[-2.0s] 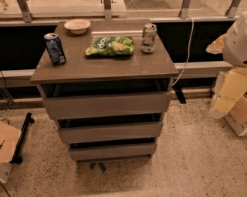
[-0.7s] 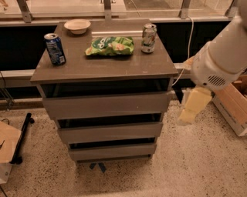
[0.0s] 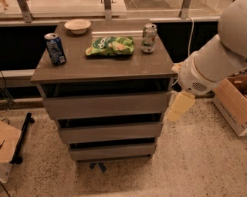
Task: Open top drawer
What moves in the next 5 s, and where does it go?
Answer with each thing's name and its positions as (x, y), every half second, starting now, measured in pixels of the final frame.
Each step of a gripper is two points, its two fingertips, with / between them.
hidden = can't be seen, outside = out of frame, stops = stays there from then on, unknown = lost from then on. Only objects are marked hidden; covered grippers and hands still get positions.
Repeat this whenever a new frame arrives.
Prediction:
robot gripper with yellow fingers: (173, 68)/(167, 122) (162, 76)/(155, 126) (154, 81)/(146, 126) (148, 84)/(139, 124) (144, 87)/(135, 121) (141, 90)/(133, 117) (138, 93)/(130, 114) (138, 95)/(131, 111) (138, 96)/(132, 109) stops

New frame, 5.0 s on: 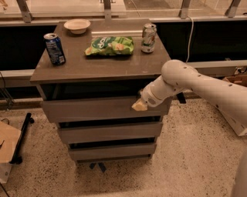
grey top drawer: (107, 102) (107, 103) (107, 102) (107, 102) (107, 103) (107, 105) (107, 107) (108, 108) (108, 109) stops
robot gripper with yellow fingers: (137, 98)/(133, 107) (138, 94)/(130, 118) (136, 92)/(129, 122) (135, 93)/(129, 120) (134, 97)/(129, 114) (133, 101)/(130, 111) (132, 104)/(130, 114) (136, 104)/(134, 116) (141, 104)/(137, 121) (167, 115)/(157, 148) (184, 124)/(169, 163)

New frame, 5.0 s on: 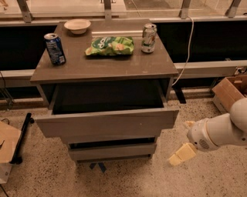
grey top drawer: (108, 111) (108, 111) (108, 111) (108, 111) (108, 111) (108, 111) (107, 113) (107, 117) (107, 119) stops
robot gripper with yellow fingers: (184, 124)/(169, 163) (172, 118)/(160, 159) (150, 110)/(144, 154) (141, 104)/(138, 147) (139, 100)/(137, 140) (142, 106)/(139, 135) (142, 111)/(140, 126) (144, 117)/(143, 128) (147, 120)/(146, 131) (150, 122)/(149, 135) (153, 119)/(150, 142)

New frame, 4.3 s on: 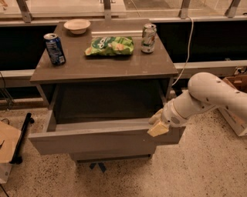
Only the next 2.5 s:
grey top drawer: (107, 120) (107, 120) (107, 120) (107, 121) (107, 125) (107, 128)
robot gripper with yellow fingers: (149, 122)/(149, 133) (152, 120)/(150, 140) (155, 117)/(151, 147) (157, 119)/(153, 151) (159, 130)/(156, 151) (159, 137)/(157, 150)

